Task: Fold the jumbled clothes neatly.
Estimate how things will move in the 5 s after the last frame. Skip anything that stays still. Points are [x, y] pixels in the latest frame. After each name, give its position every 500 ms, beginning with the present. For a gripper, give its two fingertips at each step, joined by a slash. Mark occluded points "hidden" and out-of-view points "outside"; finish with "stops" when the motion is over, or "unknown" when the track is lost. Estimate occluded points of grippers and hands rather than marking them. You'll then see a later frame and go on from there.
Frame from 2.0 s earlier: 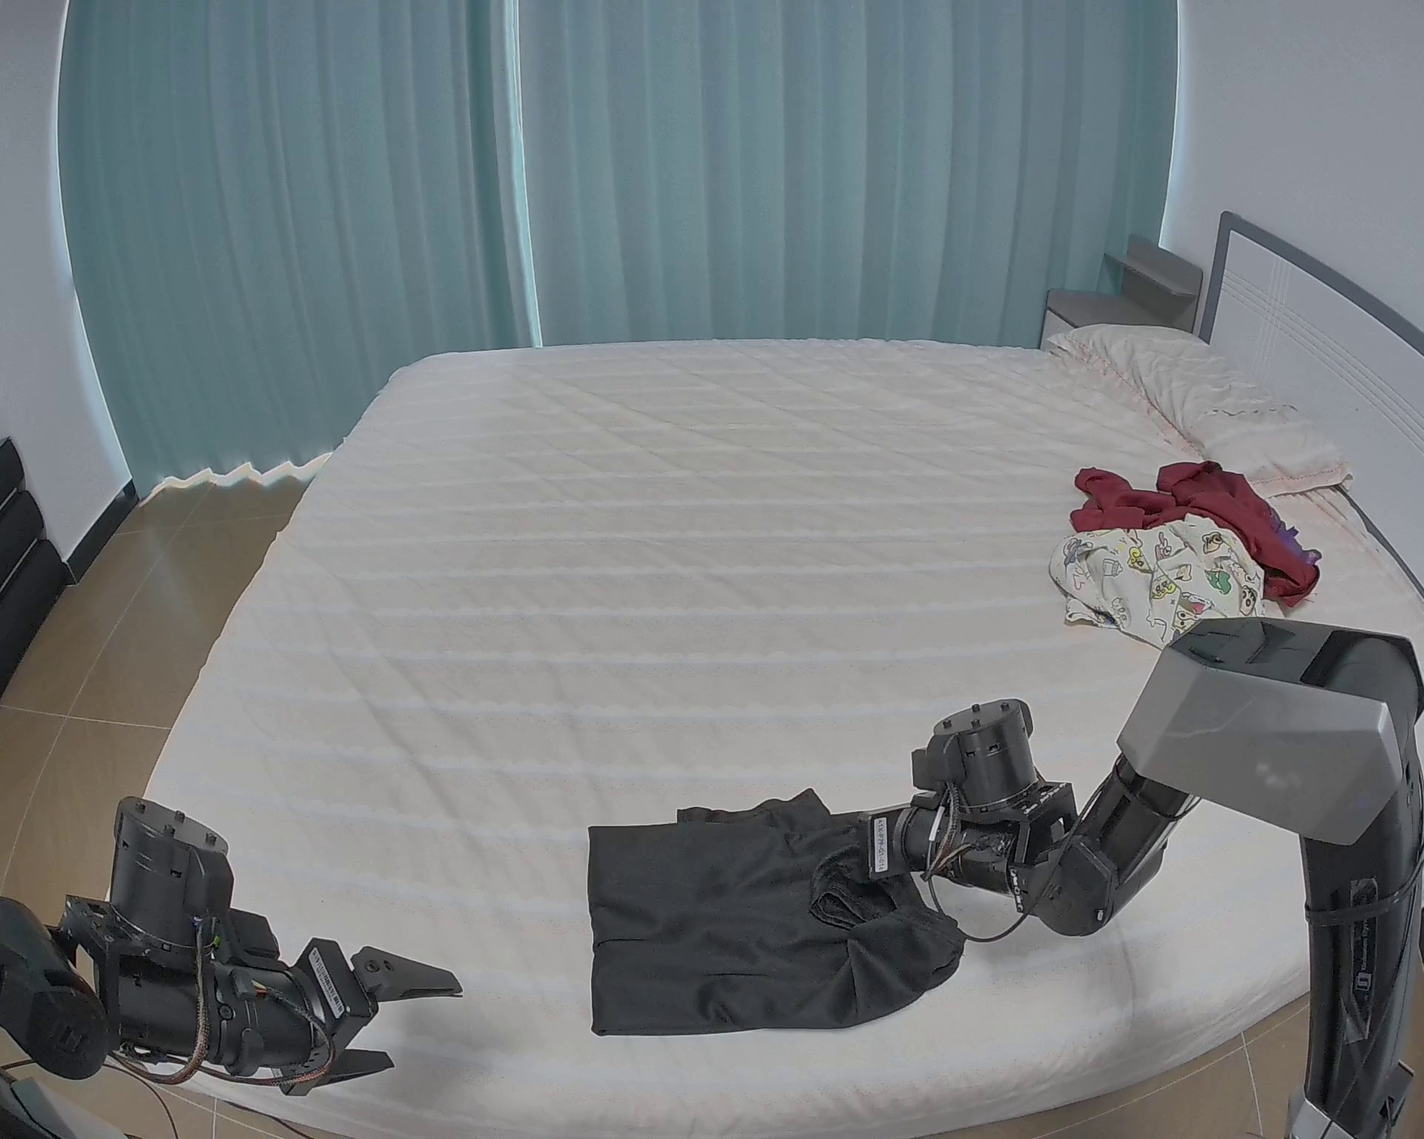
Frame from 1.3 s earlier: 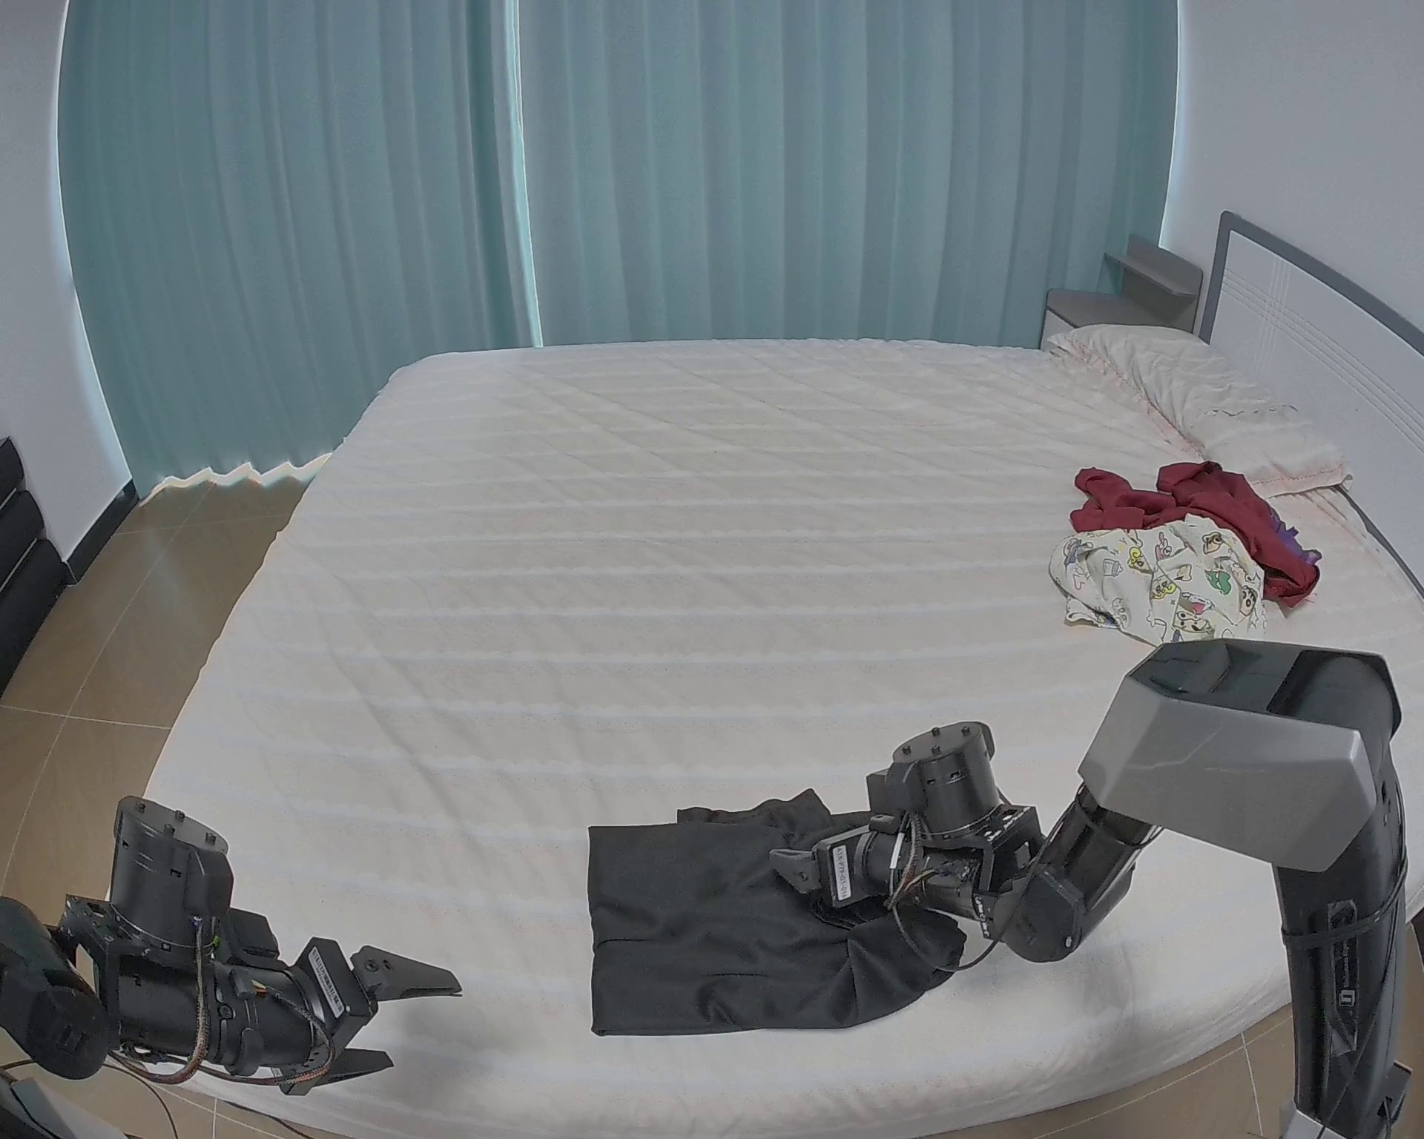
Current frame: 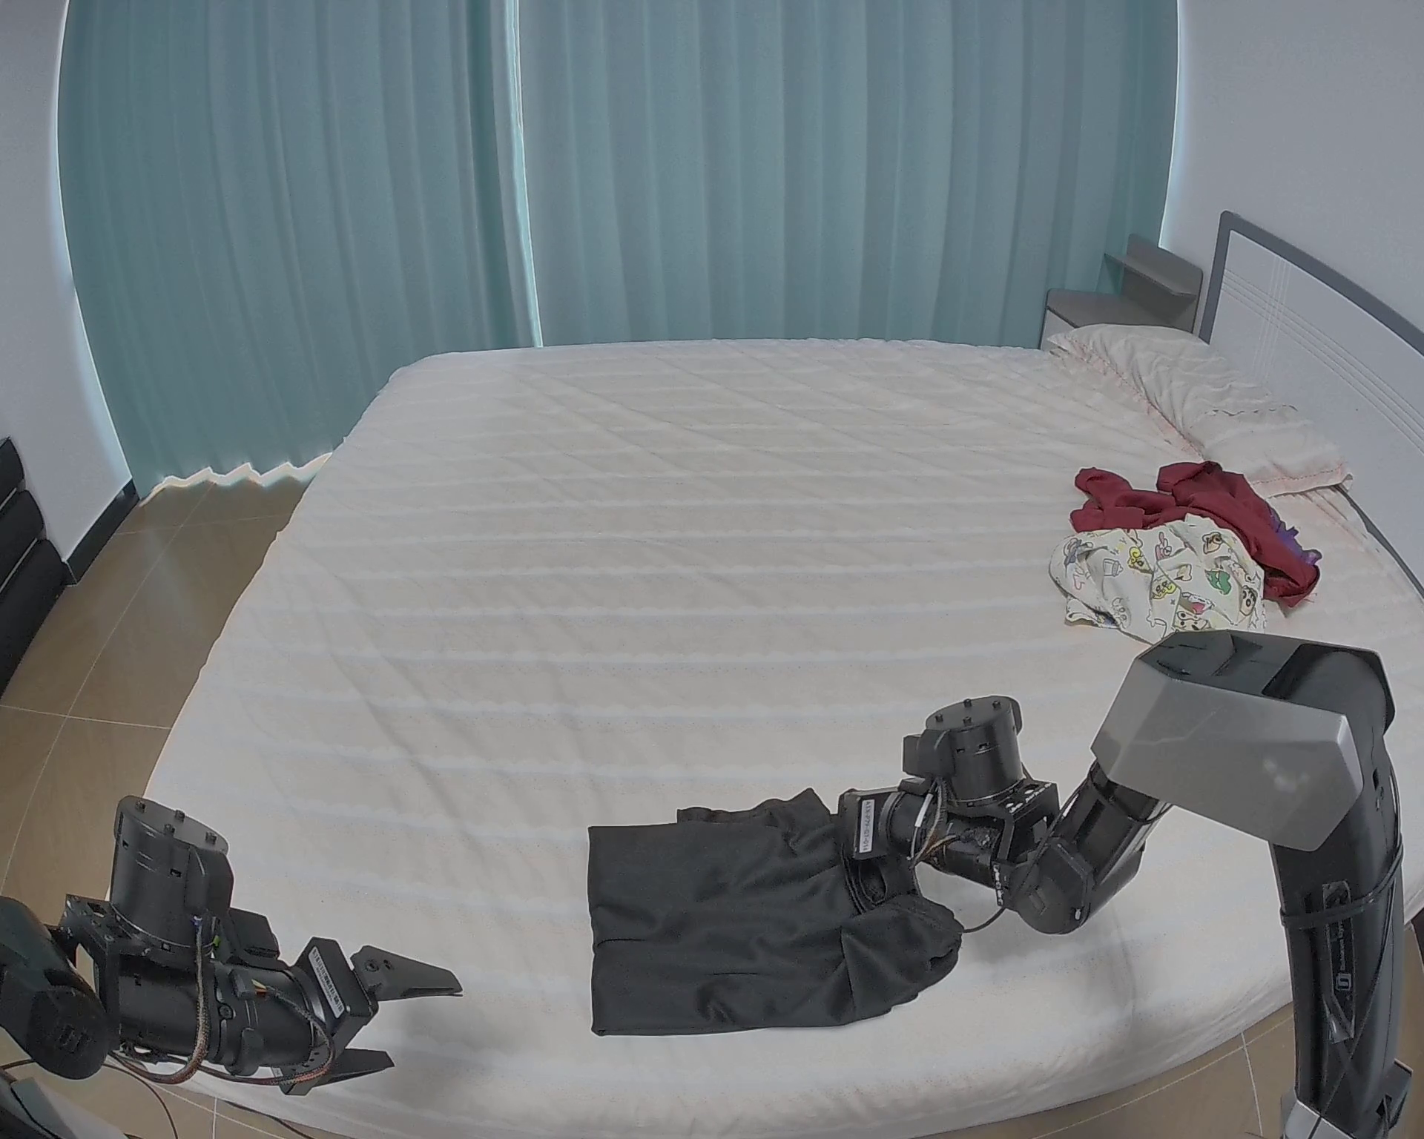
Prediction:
black garment: [763, 914] [763, 912] [763, 914] [766, 913] [769, 911] [772, 910] [772, 910] [777, 912] [786, 919] stops
robot's right gripper: [855, 794]/[860, 793] [892, 783]/[897, 783] [854, 768]/[939, 776] [839, 857]/[931, 841] [923, 845]/[1014, 829] [917, 818]/[1004, 813] [877, 915]/[960, 884] [956, 951]/[961, 949] [987, 1001]/[992, 997] [946, 994]/[1020, 947] [900, 853]/[988, 838]

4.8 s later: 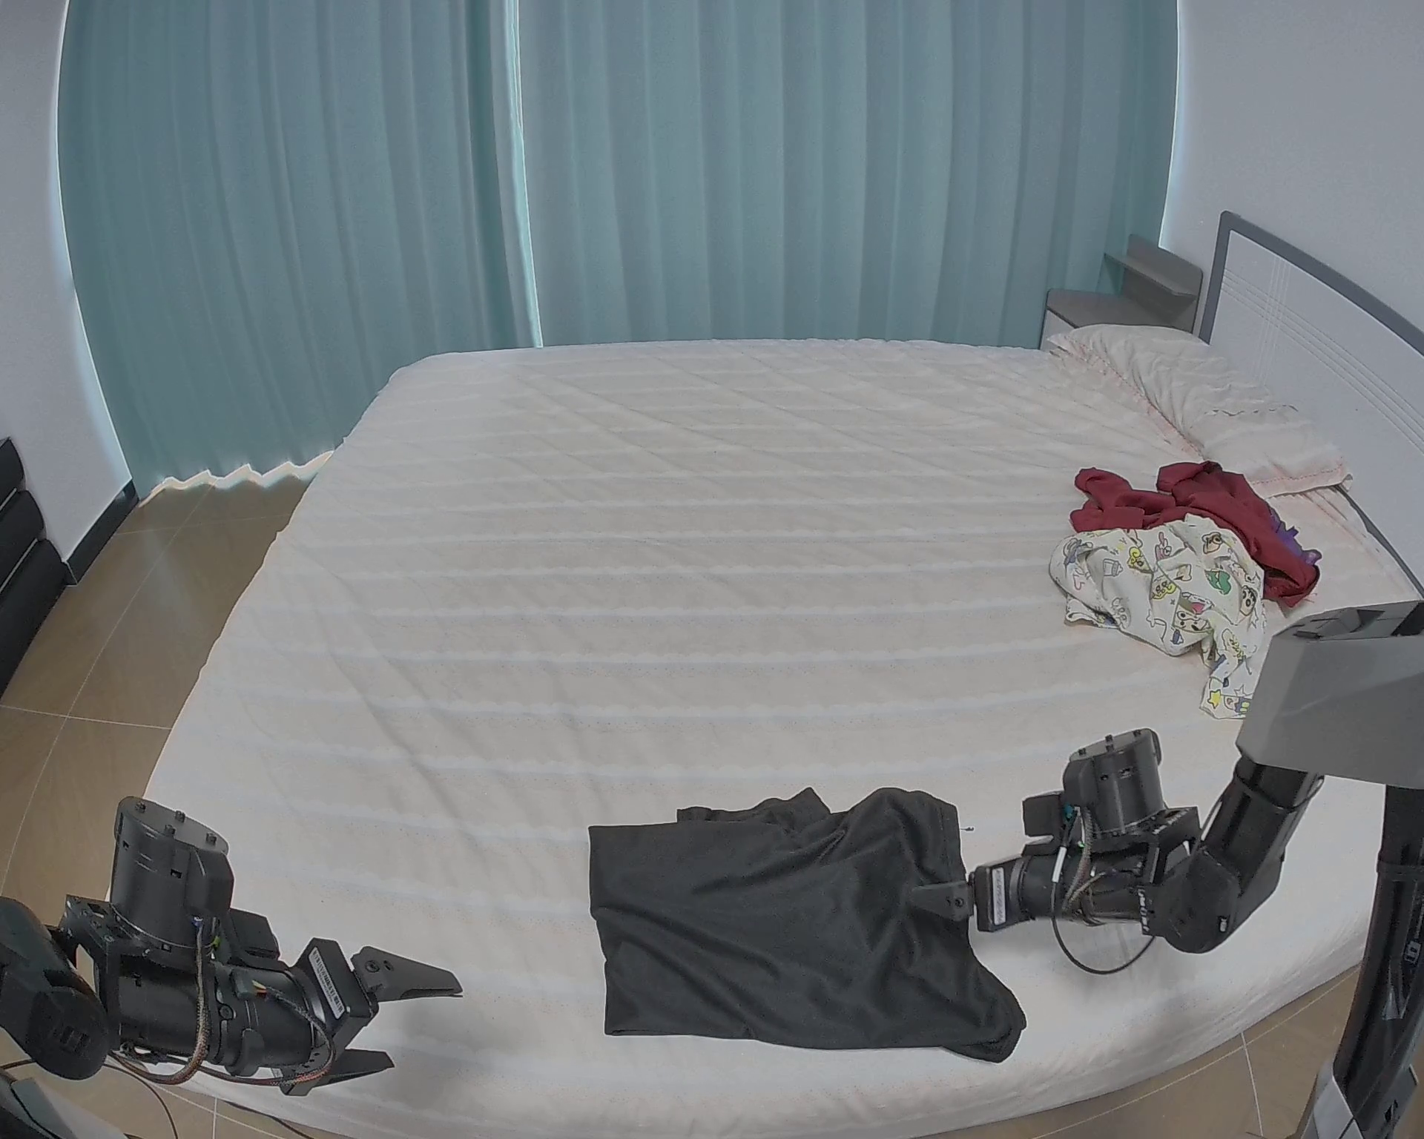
robot's right gripper: [918, 893]/[1002, 869] [894, 825]/[942, 824] [928, 790]/[934, 791] [896, 767]/[965, 780] [893, 755]/[965, 785] [928, 849]/[993, 841] [966, 905]/[969, 904] [983, 910]/[987, 909] [945, 931]/[1011, 914] [956, 932]/[982, 924] [996, 923]/[1000, 922]

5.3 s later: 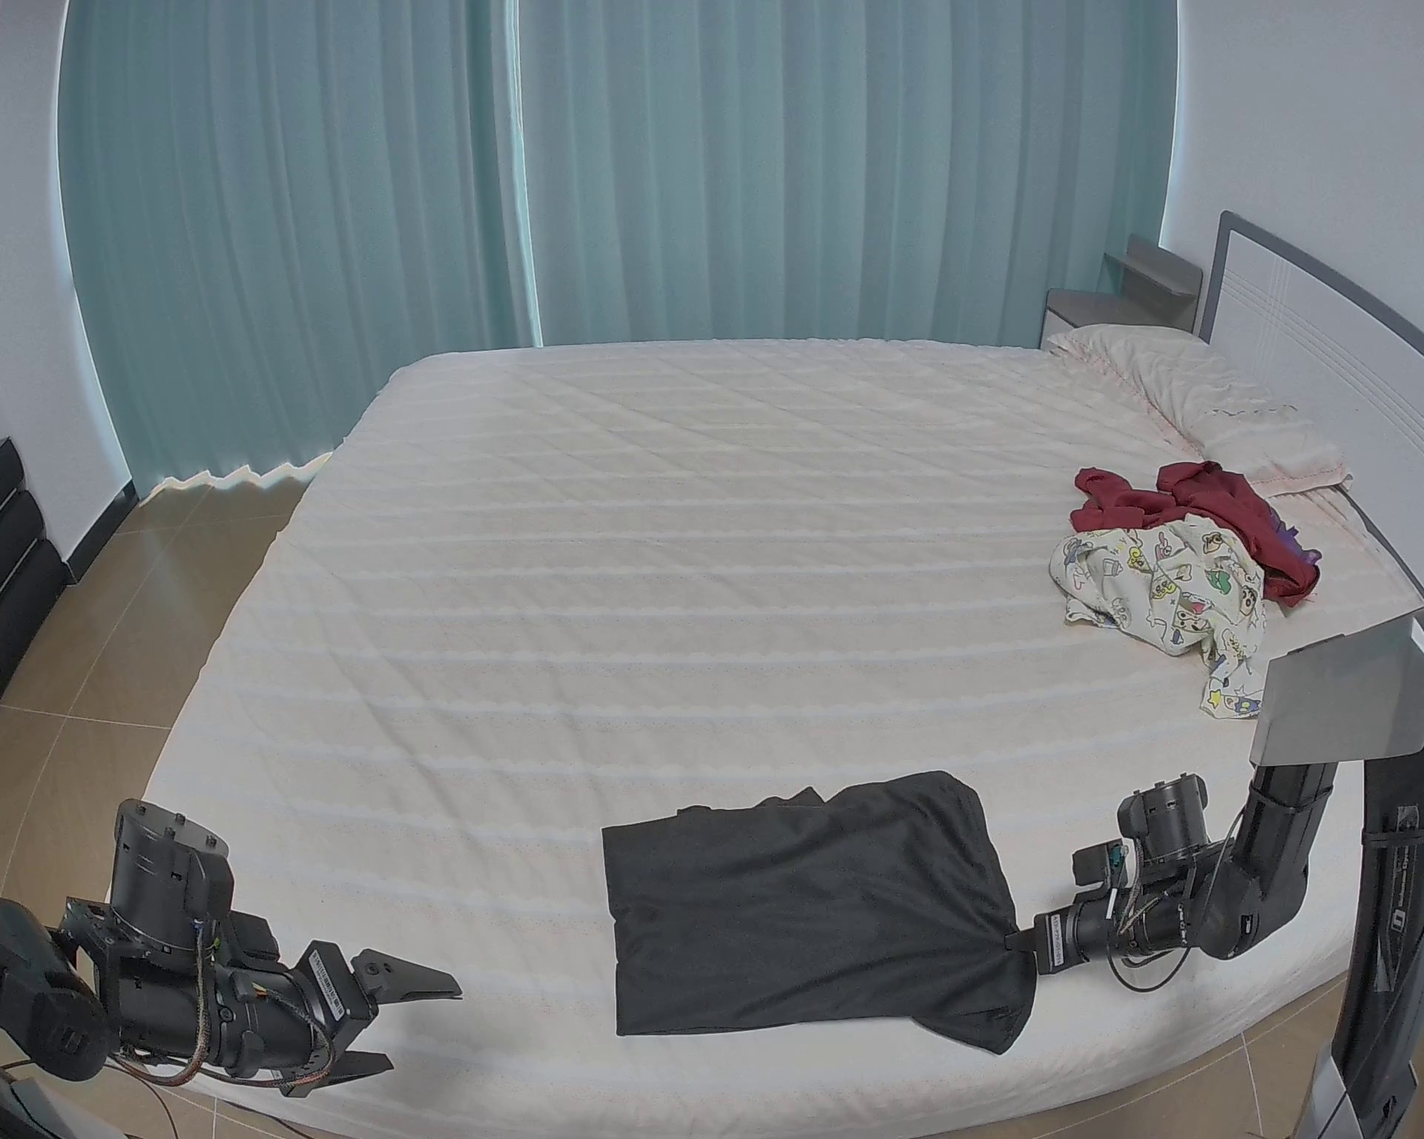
black garment: [819, 912] [819, 912] [819, 912] [823, 908] [828, 906] [828, 912] [831, 938] [832, 954] stops
robot's left gripper: [388, 1062]/[456, 990] [388, 1062]/[456, 990] [388, 1062]/[456, 990] [388, 1062]/[457, 991] [387, 1064]/[457, 995] [390, 1057]/[458, 987] [406, 995]/[486, 939] [482, 945]/[582, 928] [573, 968]/[678, 977] [624, 948]/[728, 954] [649, 940]/[754, 941]
robot's right gripper: [1010, 938]/[1014, 937] [986, 911]/[1049, 894] [926, 783]/[998, 798] [948, 772]/[951, 774] [963, 759]/[967, 761] [946, 784]/[1015, 811] [953, 872]/[1025, 877] [955, 906]/[1029, 902] [940, 924]/[1012, 916] [930, 939]/[1002, 927] [903, 933]/[981, 916]

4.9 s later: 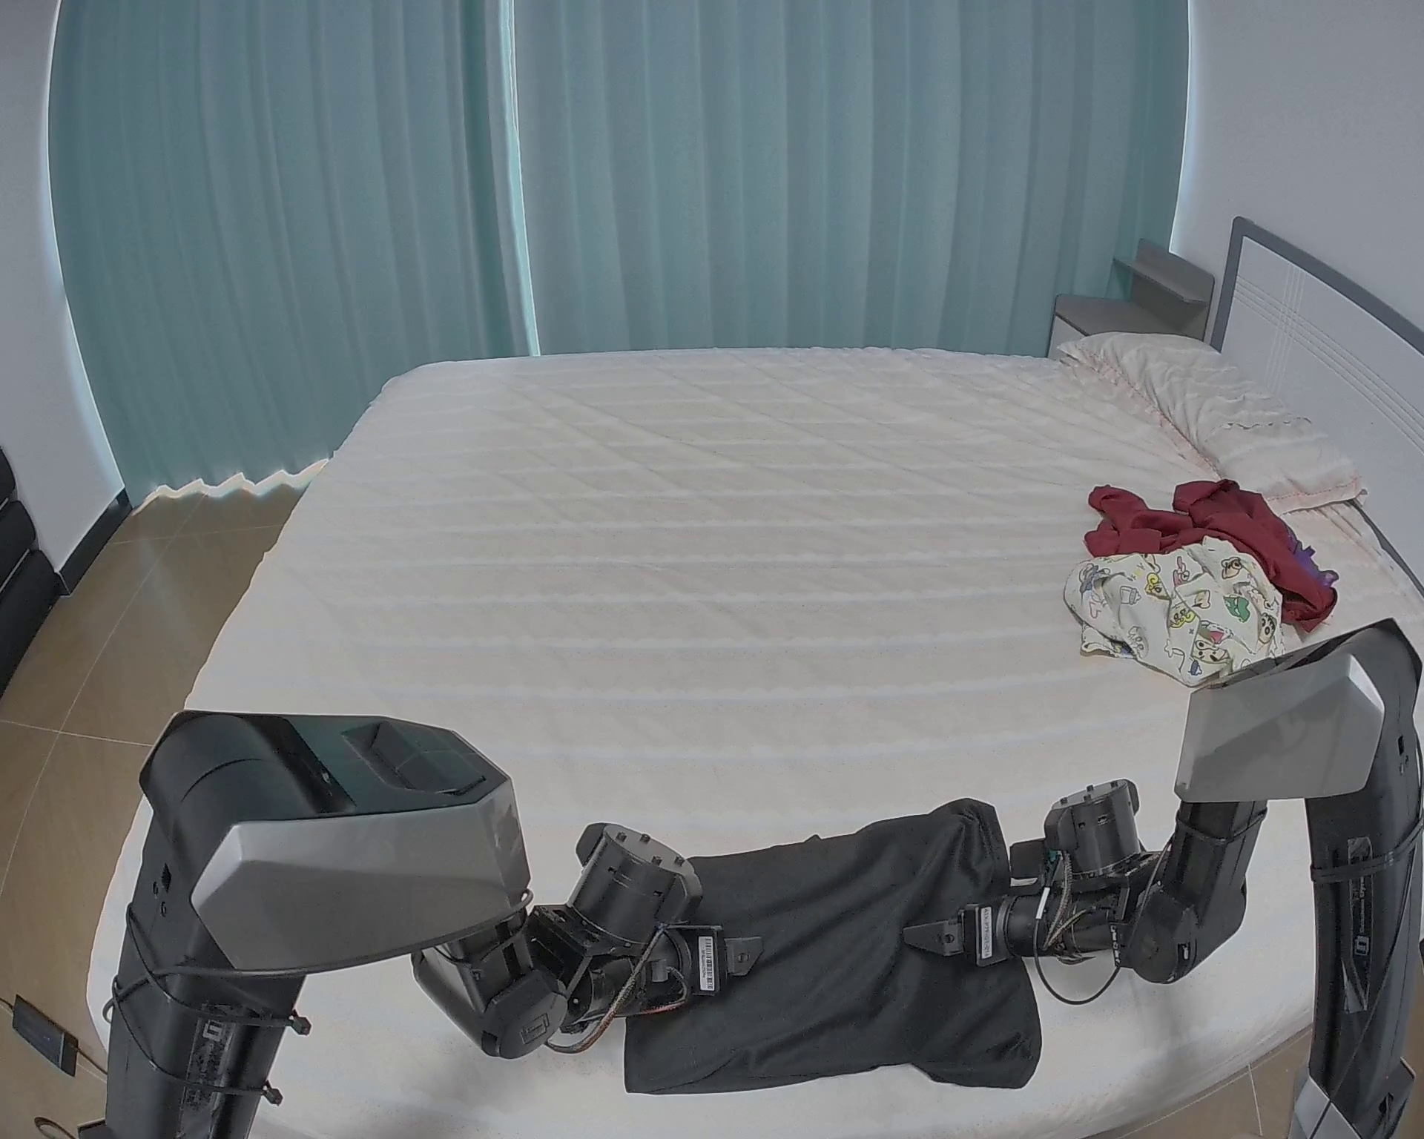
robot's left gripper: [647, 940]/[752, 942] [668, 941]/[737, 939] [694, 938]/[704, 937] [695, 944]/[706, 943] [685, 942]/[695, 941] [681, 945]/[692, 944] [679, 950]/[690, 949] [681, 951]/[691, 950] [680, 951]/[691, 950] [680, 952]/[690, 951] [696, 920]/[707, 919]
robot's right gripper: [907, 929]/[985, 912] [884, 939]/[960, 924] [920, 944]/[925, 943] [923, 936]/[928, 935] [904, 935]/[945, 931] [889, 943]/[968, 929] [835, 951]/[916, 934] [867, 949]/[873, 948] [867, 948]/[873, 947] [866, 946]/[873, 944] [877, 911]/[883, 911]

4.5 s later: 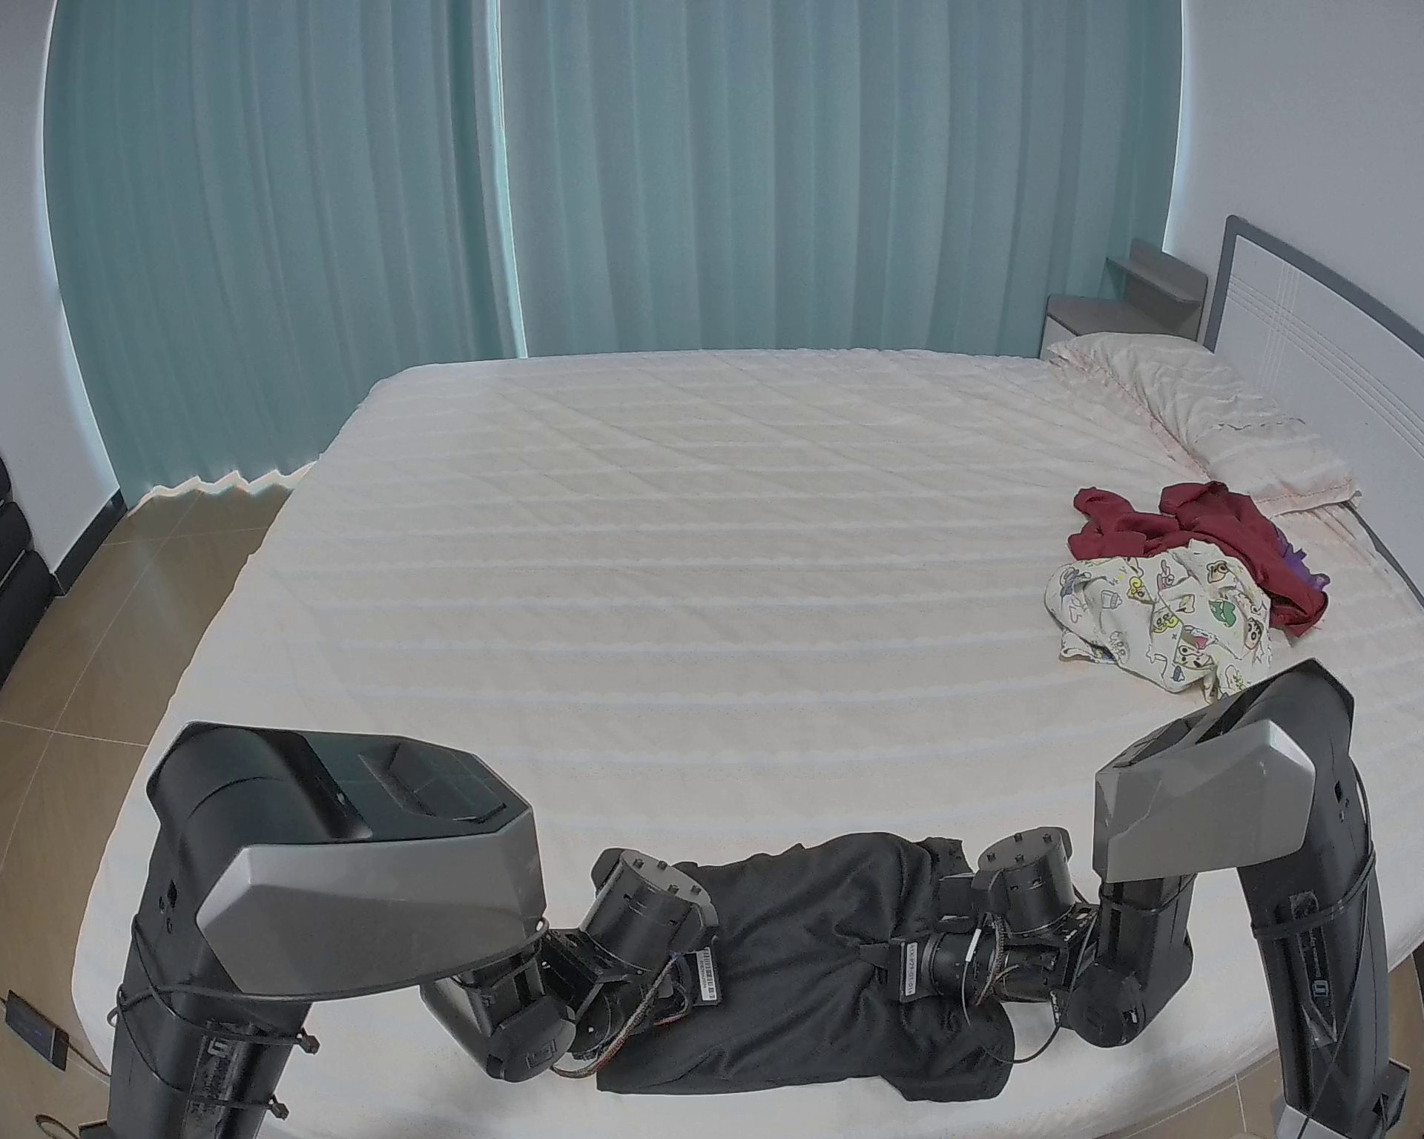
robot's left gripper: [680, 952]/[690, 951] [696, 920]/[707, 919] [699, 916]/[710, 915] [693, 913]/[703, 911] [696, 915]/[707, 913] [701, 913]/[712, 912] [703, 912]/[714, 911] [647, 933]/[741, 926] [597, 892]/[702, 869] [622, 922]/[728, 903] [636, 921]/[701, 907]
robot's right gripper: [866, 946]/[873, 944] [877, 911]/[883, 911] [880, 908]/[886, 907] [881, 906]/[887, 905] [885, 902]/[891, 901] [889, 895]/[895, 894] [890, 889]/[897, 888] [874, 903]/[910, 897] [900, 872]/[976, 866] [942, 825]/[1013, 828] [943, 847]/[1015, 849]

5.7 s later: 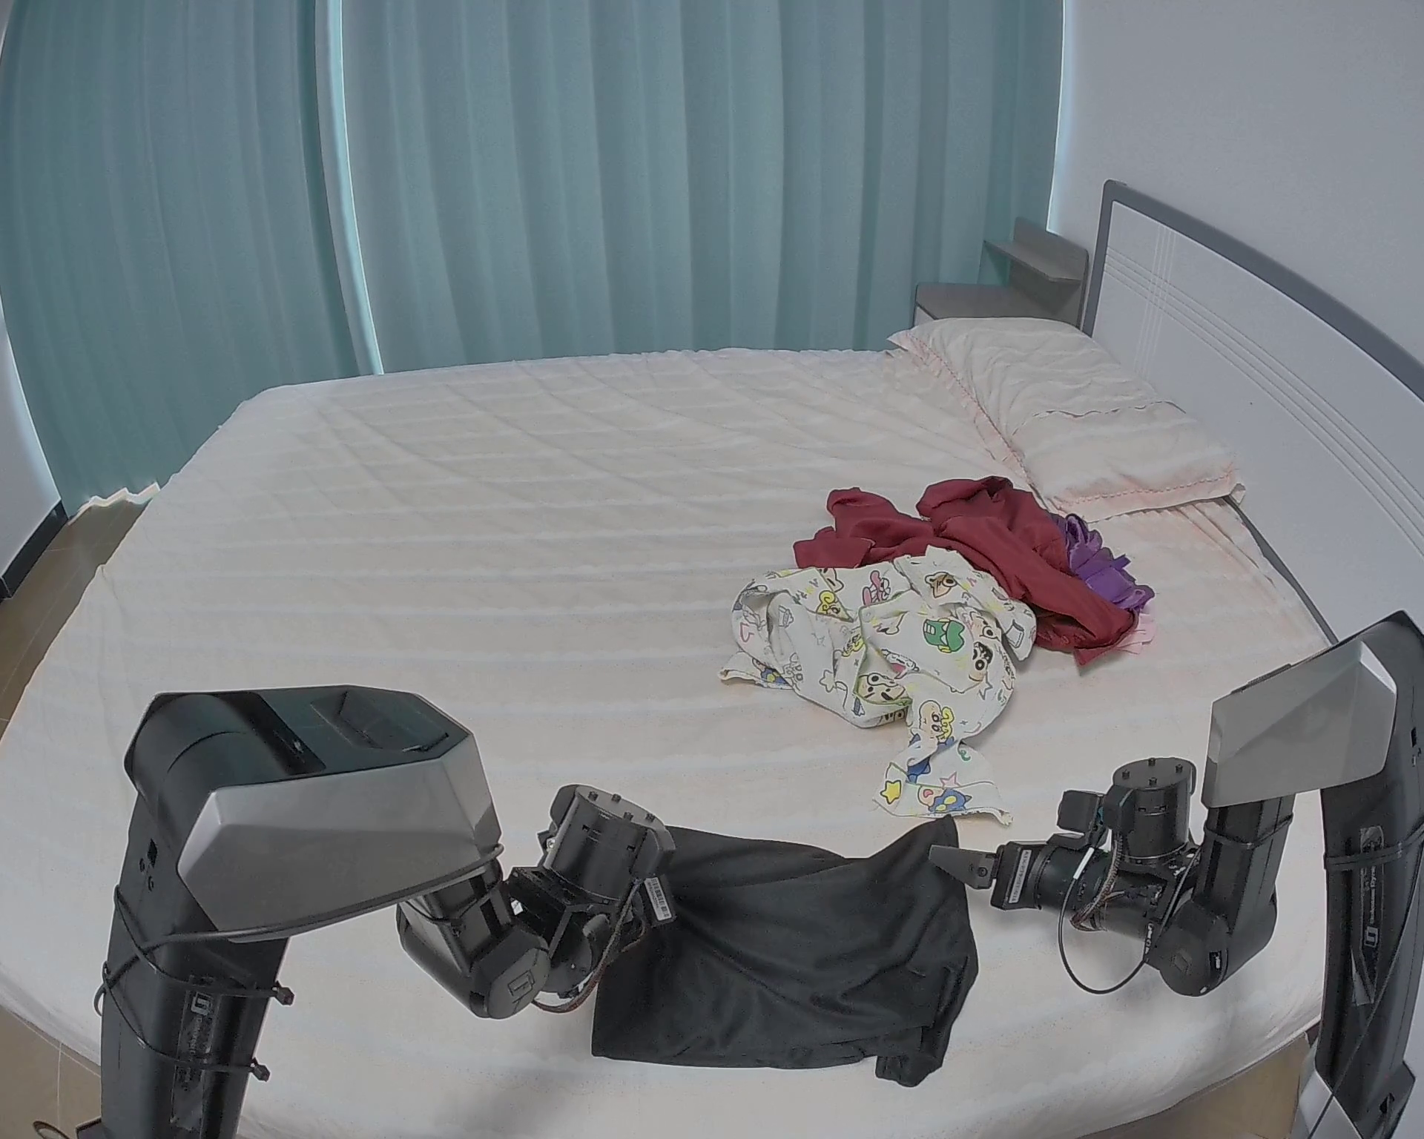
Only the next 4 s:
black garment: [785, 950] [774, 944] [770, 937] [761, 897] [763, 866] stops
robot's left gripper: [619, 883]/[630, 880] [585, 869]/[625, 856] [542, 873]/[643, 840] [545, 912]/[650, 886] [575, 937]/[680, 927] [575, 934]/[678, 927] [610, 934]/[617, 933] [595, 951]/[603, 950] [595, 957]/[603, 957]
robot's right gripper: [936, 848]/[1009, 848] [925, 866]/[998, 864] [918, 878]/[992, 874] [917, 880]/[991, 876] [902, 894]/[978, 886] [895, 914]/[971, 902] [882, 974]/[956, 947] [858, 985]/[932, 955] [887, 979]/[899, 974]

